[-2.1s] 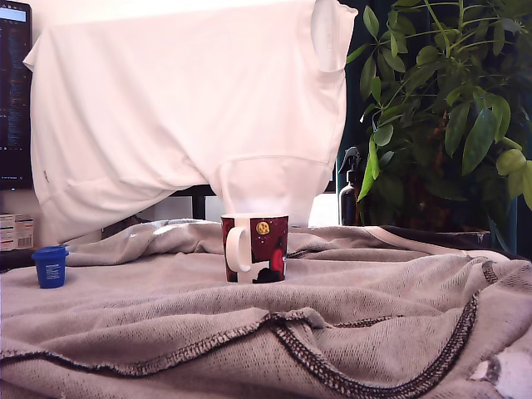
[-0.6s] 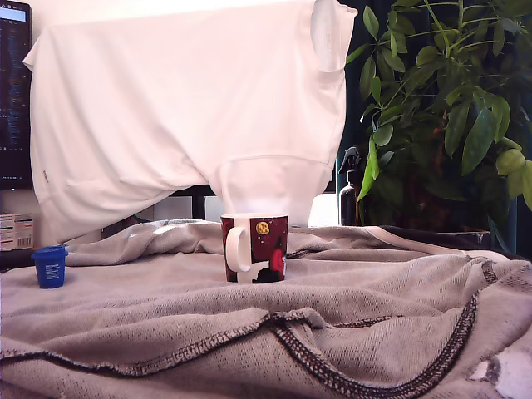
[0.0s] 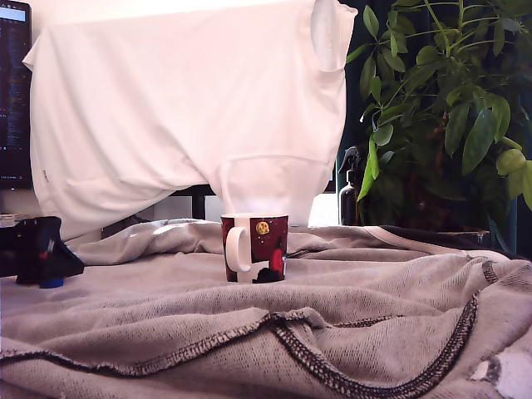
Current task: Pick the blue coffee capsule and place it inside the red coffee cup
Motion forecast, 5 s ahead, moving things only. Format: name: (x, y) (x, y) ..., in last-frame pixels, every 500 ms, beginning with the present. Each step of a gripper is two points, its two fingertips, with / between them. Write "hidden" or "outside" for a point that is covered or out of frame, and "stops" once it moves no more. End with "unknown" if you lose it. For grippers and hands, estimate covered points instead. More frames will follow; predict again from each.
blue coffee capsule: (51, 268) (51, 268) (51, 268) (53, 261) (63, 244) (112, 190) (205, 158) (237, 169) (233, 197) hidden hidden
gripper: (28, 270)/(84, 266) (24, 262)/(79, 262) (40, 268)/(91, 266) (46, 277)/(81, 275) (72, 250)/(88, 246) (116, 199)/(128, 192) (219, 159)/(230, 150) (251, 168)/(263, 162) (248, 177)/(271, 166) (234, 184)/(248, 177) (156, 165)/(171, 161)

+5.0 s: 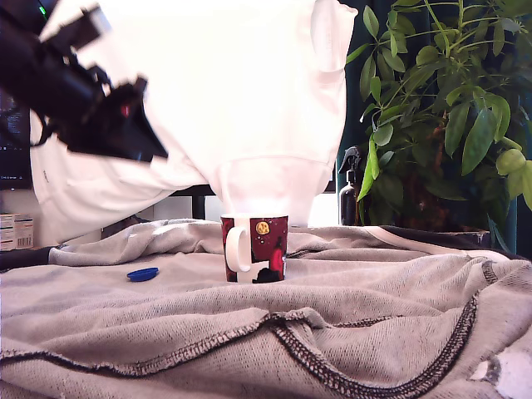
round blue capsule lid: (143, 274) (143, 274) (143, 274) (143, 274) (143, 273) (144, 273) (144, 273) (146, 269) (135, 259) (146, 202) (202, 139)
gripper: (156, 165)/(171, 161) (139, 210)/(155, 216) (147, 240)/(157, 254) (142, 270)/(151, 288) (133, 265)/(142, 281) (133, 263)/(143, 279) (144, 263)/(154, 278) (154, 273)/(158, 279) (147, 263)/(147, 264) (157, 188)/(158, 188) (211, 124)/(212, 123)

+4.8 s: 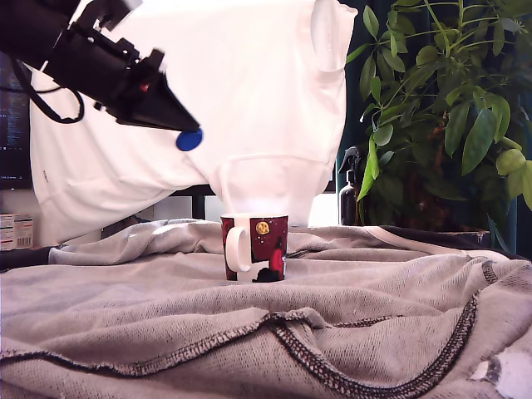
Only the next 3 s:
round blue capsule lid: (190, 138) (221, 140) (243, 157) (242, 181) hidden hidden hidden
gripper: (200, 128)/(201, 128) (230, 125)/(231, 124) (253, 146)/(253, 145) (253, 171)/(254, 170) (270, 176)/(281, 168) (223, 167)/(224, 167) (110, 110)/(110, 110)

